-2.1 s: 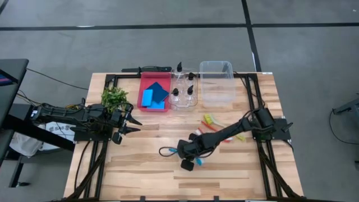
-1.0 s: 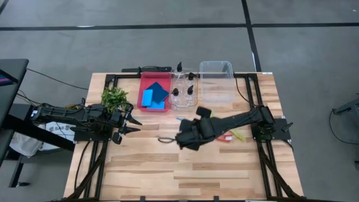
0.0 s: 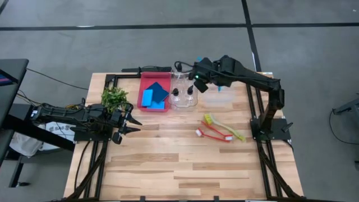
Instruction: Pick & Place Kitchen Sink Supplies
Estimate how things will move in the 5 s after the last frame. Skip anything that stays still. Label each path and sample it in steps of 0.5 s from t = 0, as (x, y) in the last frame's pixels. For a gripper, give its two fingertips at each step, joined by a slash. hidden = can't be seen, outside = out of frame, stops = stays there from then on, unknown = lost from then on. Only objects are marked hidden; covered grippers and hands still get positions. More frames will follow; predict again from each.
blue brush: (210, 74) (217, 77) (219, 80) (220, 83) (218, 85) (216, 88) stops
robot's right gripper: (210, 72)/(211, 71) (220, 75)/(221, 75) (219, 75)/(220, 74) (218, 75)/(220, 74) (218, 77)/(220, 75) (215, 78)/(217, 76) (212, 102)/(214, 99) (216, 127)/(217, 125) (208, 133)/(209, 131) (208, 137)/(209, 131) (206, 138)/(208, 130)

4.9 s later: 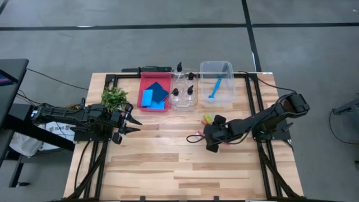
red brush with white bristles: (213, 137) (212, 138) (212, 139) (211, 140) (207, 143) (201, 132) (198, 108) (212, 82) (219, 82) stops
robot's right gripper: (207, 137)/(209, 130) (206, 142)/(207, 135) (205, 144)/(206, 138) (202, 142)/(202, 142) (200, 144)/(200, 144) (191, 142)/(191, 142) (189, 107)/(189, 107) (206, 74)/(206, 74) (213, 77)/(213, 77) (212, 77)/(213, 77) (210, 79)/(214, 76)

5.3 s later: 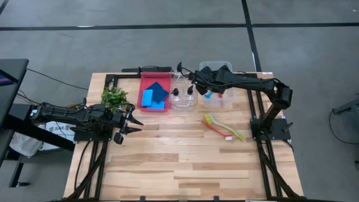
red brush with white bristles: (218, 131) (218, 131) (218, 131) (218, 131) (218, 131) (218, 131) (218, 131) (218, 131) (218, 131) (217, 132) (213, 137)
robot's right gripper: (209, 80)/(215, 76) (209, 80)/(214, 76) (215, 90)/(218, 86) (215, 117)/(217, 113) (218, 133)/(221, 129) (215, 133)/(218, 129) (215, 132)/(217, 128) (215, 131)/(217, 127) (216, 133)/(218, 129) (216, 134)/(217, 133) (215, 138)/(215, 137)

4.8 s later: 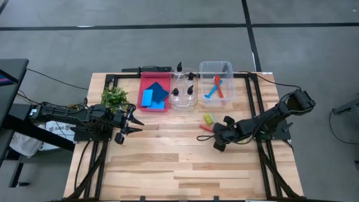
red brush with white bristles: (216, 133) (209, 141) (200, 141) (199, 126) (204, 99) (212, 82) (215, 79) (212, 84) (210, 87) stops
robot's right gripper: (216, 135)/(216, 135) (211, 142)/(211, 142) (201, 144)/(201, 143) (200, 131)/(200, 130) (203, 101)/(203, 101) (213, 79)/(213, 79) (217, 77)/(218, 76) (218, 80)/(221, 78) (220, 81)/(224, 78) (214, 89)/(216, 86) (215, 113)/(216, 109)

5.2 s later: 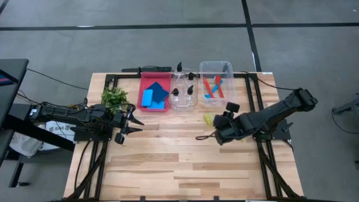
yellow-green dish brush: (224, 127) (224, 127) (224, 127) (224, 127) (224, 128) (224, 127) (219, 130) (206, 134) (204, 138) (208, 118) (214, 93)
robot's right gripper: (218, 119)/(219, 115) (224, 129)/(225, 126) (223, 131)/(224, 128) (221, 130)/(225, 125) (222, 131)/(225, 128) (223, 130)/(224, 129) (219, 133)/(220, 132) (205, 139)/(205, 137) (202, 142)/(202, 139) (206, 113)/(207, 112) (211, 91)/(212, 89)

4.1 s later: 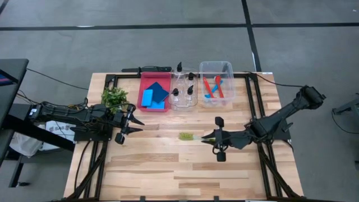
yellow-green dish brush: (204, 139) (209, 113) (215, 88) (221, 62) (221, 68) (219, 75) (213, 86) stops
robot's right gripper: (202, 141)/(202, 139) (210, 106)/(211, 104) (212, 84)/(214, 83) (219, 66)/(220, 66) (221, 71)/(222, 71) (220, 75)/(222, 74) (218, 76)/(221, 75) (217, 77)/(222, 75) (206, 88)/(211, 84) (201, 109)/(203, 104) (212, 123)/(214, 117)

